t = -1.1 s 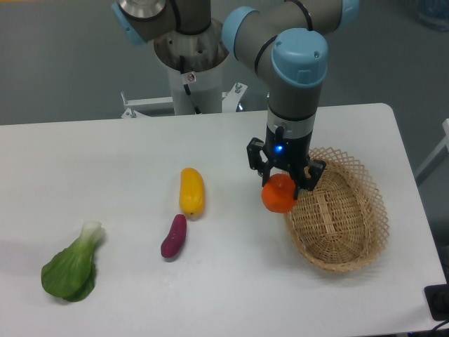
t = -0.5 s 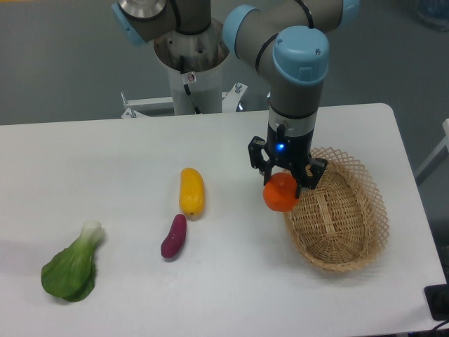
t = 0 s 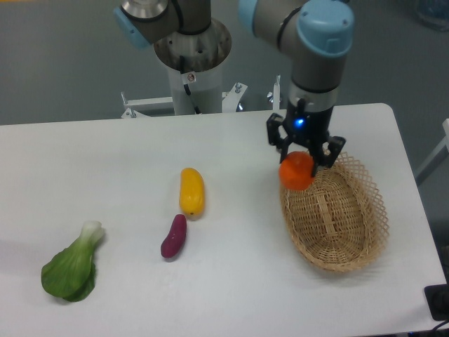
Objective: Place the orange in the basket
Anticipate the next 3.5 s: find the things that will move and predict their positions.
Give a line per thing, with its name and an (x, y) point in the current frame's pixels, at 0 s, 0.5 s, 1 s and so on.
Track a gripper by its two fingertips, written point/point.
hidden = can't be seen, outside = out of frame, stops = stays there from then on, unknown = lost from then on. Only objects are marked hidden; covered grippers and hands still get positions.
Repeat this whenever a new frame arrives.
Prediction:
orange: (297, 171) (323, 169) (334, 186) (329, 193) (324, 197) (320, 201) stops
gripper: (305, 173)/(283, 163) (337, 165)/(316, 155) (346, 189)/(326, 181) (340, 195)/(319, 188) (343, 195)/(314, 185) (361, 190)/(322, 178) (382, 181)/(340, 170) (384, 176)/(342, 166)

